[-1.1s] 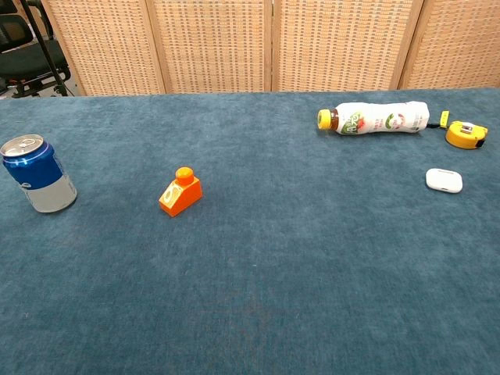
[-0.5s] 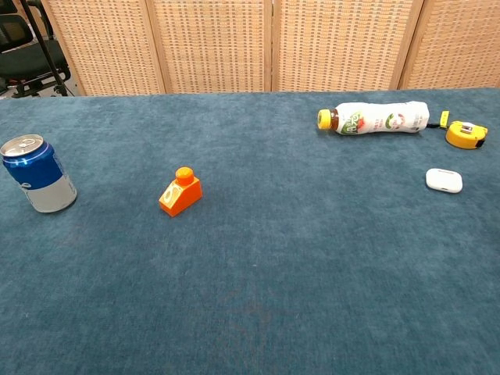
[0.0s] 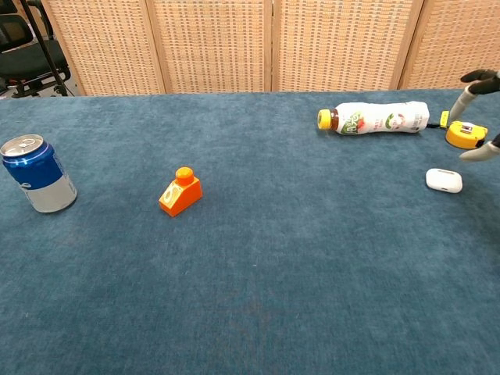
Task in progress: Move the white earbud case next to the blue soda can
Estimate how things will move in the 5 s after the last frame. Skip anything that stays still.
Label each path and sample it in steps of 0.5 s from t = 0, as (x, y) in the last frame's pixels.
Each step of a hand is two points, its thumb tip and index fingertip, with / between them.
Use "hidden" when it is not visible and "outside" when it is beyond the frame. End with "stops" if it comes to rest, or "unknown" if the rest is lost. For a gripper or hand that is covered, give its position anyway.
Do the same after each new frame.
white earbud case: (444, 180) (444, 180) (443, 180) (415, 176) (356, 187) (264, 241) (269, 255) stops
left robot hand: outside outside outside outside outside outside outside outside outside (130, 258)/(186, 148) (232, 260)/(281, 177)
right robot hand: (461, 157)/(449, 123) (444, 179)/(436, 142) (443, 190)/(439, 161) (417, 191)/(414, 165) (361, 204)/(354, 174) (272, 259)/(261, 225) (287, 258)/(237, 171) (426, 161)/(373, 49) outside outside outside

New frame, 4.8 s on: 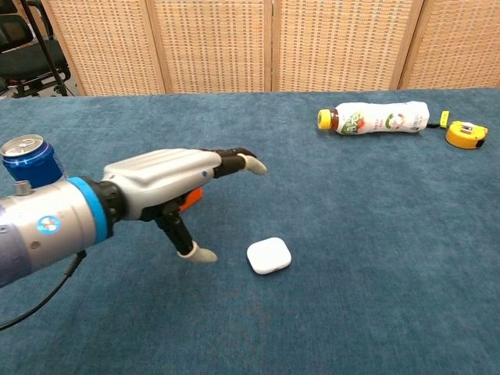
white earbud case: (269, 255) (269, 255) (269, 255) (276, 245) (278, 243) (276, 244) (264, 178) (137, 59) (71, 90) (45, 119) (48, 146)
left robot hand: (215, 258)/(265, 171) (258, 263)/(306, 186) (266, 270)/(305, 196) (263, 260)/(293, 193) (263, 257)/(289, 208) (261, 259)/(280, 226) (251, 195)/(268, 162) (125, 76)/(139, 45) (61, 103)/(74, 79) (34, 131)/(48, 110) (36, 157)/(52, 138)

